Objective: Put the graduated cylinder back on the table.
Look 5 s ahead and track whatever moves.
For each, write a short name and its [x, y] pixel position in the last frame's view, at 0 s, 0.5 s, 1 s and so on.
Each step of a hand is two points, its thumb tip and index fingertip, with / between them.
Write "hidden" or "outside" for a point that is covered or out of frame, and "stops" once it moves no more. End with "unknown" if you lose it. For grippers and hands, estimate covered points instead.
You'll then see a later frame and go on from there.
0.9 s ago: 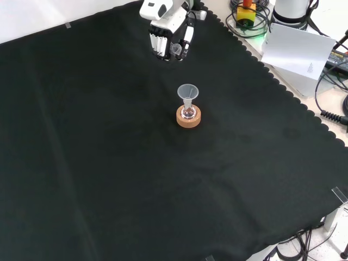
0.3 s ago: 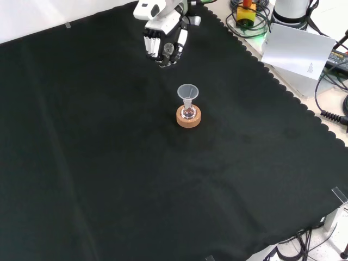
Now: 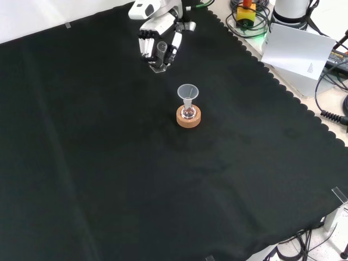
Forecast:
clear graduated cylinder: [160, 57] [149, 61] [141, 71] [138, 76] [136, 81] [136, 83] [137, 84] [136, 83] [135, 82] [133, 82] [131, 83]
five-fingered robot hand: [167, 64]/[153, 61] [155, 66]/[141, 64] [146, 77]/[133, 73] [144, 82]/[131, 79] [142, 87]/[129, 84] [142, 90]/[129, 87] [143, 90]/[130, 88] [142, 90]/[129, 87] [142, 88]/[126, 87] [143, 85]/[121, 85] [140, 81]/[113, 81]

